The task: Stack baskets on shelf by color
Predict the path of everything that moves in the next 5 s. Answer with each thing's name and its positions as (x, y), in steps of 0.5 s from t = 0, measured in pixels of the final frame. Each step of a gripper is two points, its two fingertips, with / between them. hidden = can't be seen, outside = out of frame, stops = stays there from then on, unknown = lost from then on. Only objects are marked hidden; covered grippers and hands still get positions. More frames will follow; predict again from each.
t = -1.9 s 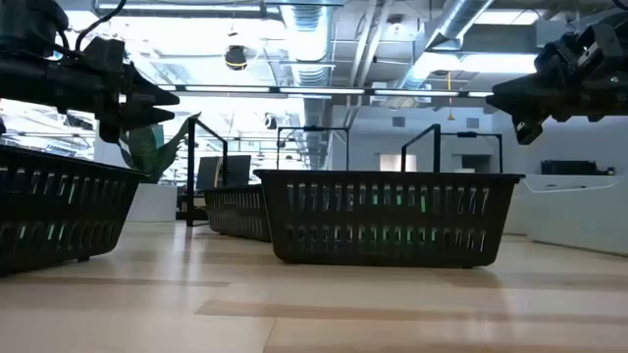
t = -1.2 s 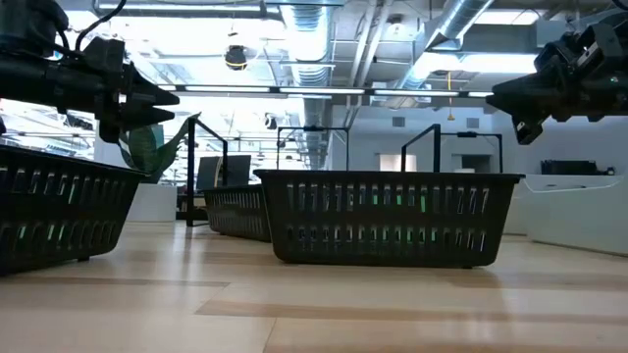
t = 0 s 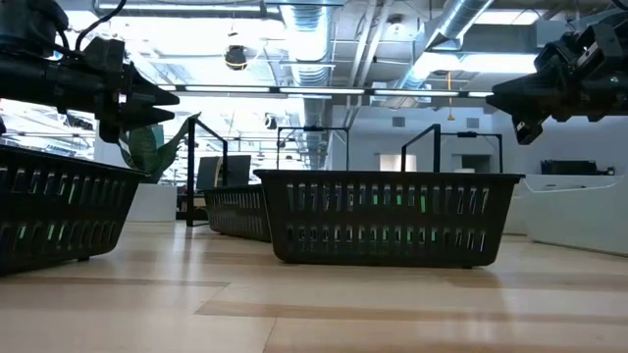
robot's left gripper: (174, 116)/(179, 103) (174, 117)/(179, 101) (172, 118)/(178, 98) (178, 85)/(177, 60) (182, 13)/outside (185, 20)/outside (157, 41)/(159, 5) (119, 59)/(125, 27) (76, 87)/(68, 66) (54, 151)/(39, 141) (28, 201)/(11, 200)
robot's right gripper: (494, 91)/(487, 101) (494, 91)/(487, 101) (494, 91)/(487, 101) (493, 85)/(487, 97) (493, 79)/(487, 93) (493, 74)/(487, 89) (499, 19)/(491, 35) (467, 27)/(467, 49) (451, 51)/(453, 72) (455, 56)/(456, 77) (455, 56)/(457, 78)

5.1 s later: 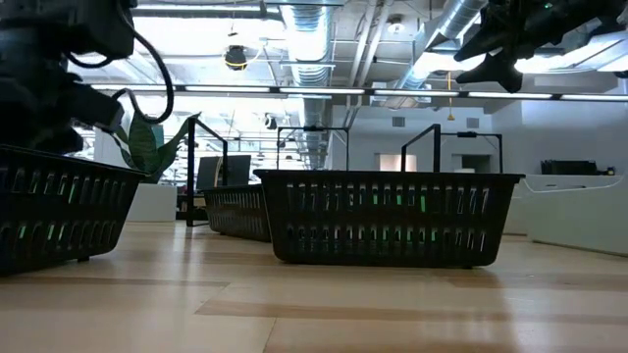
small green plastic basket: (47, 216) (47, 216) (79, 149) (161, 40) (271, 16) (293, 88) (315, 160) (311, 160) stops
robot's left gripper: (24, 206)/(7, 205) (14, 208)/(14, 208) (62, 158)/(62, 158) (188, 53)/(188, 53) (269, 28)/(269, 28) (319, 94)/(319, 94) (295, 160)/(295, 160) (290, 161)/(290, 161) (290, 161)/(290, 161) (292, 160)/(292, 160) (286, 162)/(286, 162)
robot's right gripper: (455, 56)/(457, 78) (455, 55)/(457, 77) (455, 56)/(457, 78) (454, 56)/(457, 78) (453, 56)/(457, 79) (450, 63)/(455, 86) (443, 80)/(450, 101) (438, 90)/(445, 110) stops

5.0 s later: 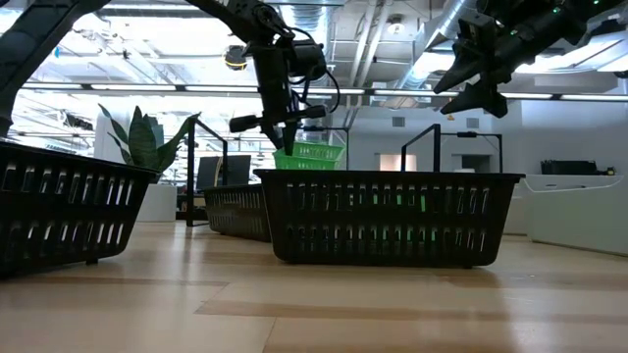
small green plastic basket: (308, 161) (289, 181) stops
robot's left gripper: (286, 162)/(286, 162) (263, 164)/(277, 164) (288, 141)/(302, 138) (331, 124)/(331, 124) (321, 131)/(321, 131) (303, 152)/(303, 152) (272, 157)/(272, 157) (274, 129)/(274, 129) (276, 26)/(276, 26) outside outside
robot's right gripper: (435, 87)/(442, 108) (435, 87)/(442, 108) (435, 87)/(442, 108) (435, 88)/(443, 108) (434, 91)/(443, 110) (435, 92)/(444, 111) (436, 94)/(446, 113) (431, 93)/(440, 113) (378, 71)/(387, 86) (351, 149)/(352, 149) (330, 162)/(330, 162)

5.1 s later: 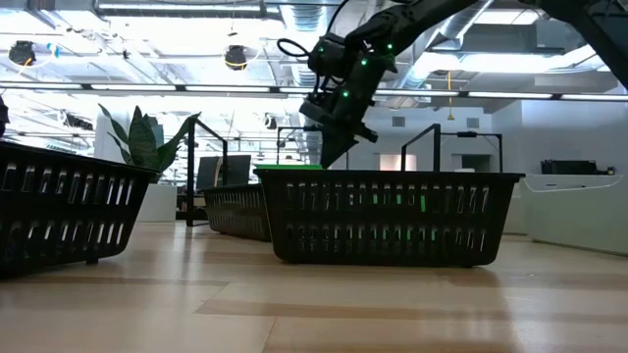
small green plastic basket: (289, 181) (289, 181) (289, 181) (289, 181) (289, 181) (289, 181) (283, 181) (268, 181) (256, 181) (249, 181) (247, 181)
robot's left gripper: outside outside outside outside outside outside outside outside outside outside (236, 3)/(236, 3)
robot's right gripper: (327, 160)/(328, 160) (321, 144)/(321, 144) (350, 168)/(350, 168) (340, 165)/(340, 165) (347, 173)/(347, 173) (354, 184)/(354, 184) (341, 188)/(341, 188) (303, 169)/(303, 169) (310, 169)/(310, 169) (295, 156)/(295, 156) (299, 130)/(299, 130)

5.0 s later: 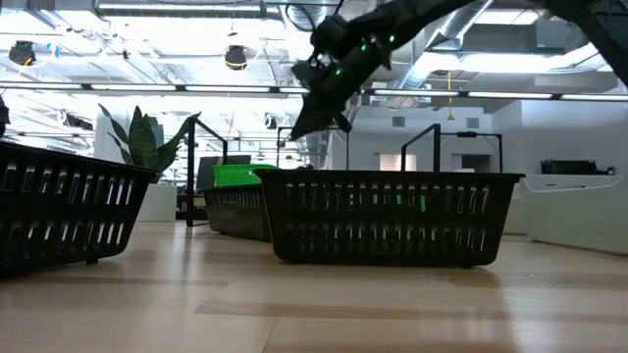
small green plastic basket: (402, 216) (402, 216) (402, 216) (402, 216) (402, 216) (402, 216) (402, 216) (418, 175) (386, 144) (316, 140) (259, 137)
large black slotted basket: (388, 217) (388, 217) (388, 217) (388, 217) (388, 217) (388, 217) (388, 217) (377, 217) (370, 218) stops
robot's left gripper: (236, 3)/(236, 3) (274, 81)/(274, 81) (259, 160)/(259, 160) (294, 155)/(294, 155) (340, 117)/(345, 114) (358, 172)/(384, 161) (370, 209)/(394, 202) (400, 176)/(400, 176) (292, 83)/(292, 83) (235, 101)/(235, 101) (239, 119)/(239, 119)
robot's right gripper: (299, 130)/(299, 130) (383, 58)/(384, 58) outside outside (475, 4)/(476, 5) outside outside outside outside stops

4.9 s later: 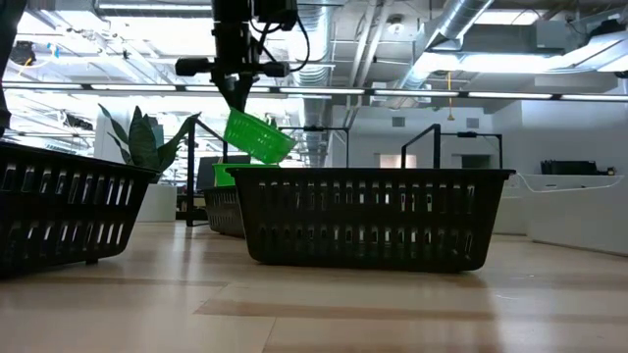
small green plastic basket: (259, 136) (261, 139) (262, 142) (264, 144) (264, 144) (264, 144) (264, 144) (253, 176) stops
robot's left gripper: (239, 118)/(239, 118) (242, 119)/(245, 119) (241, 114)/(253, 115) (255, 13)/(266, 7) outside outside outside outside outside outside outside
robot's right gripper: outside outside outside outside (300, 57)/(301, 59) (272, 125)/(274, 124) (267, 79)/(269, 80) (267, 125)/(269, 125) (326, 59)/(327, 61) outside outside

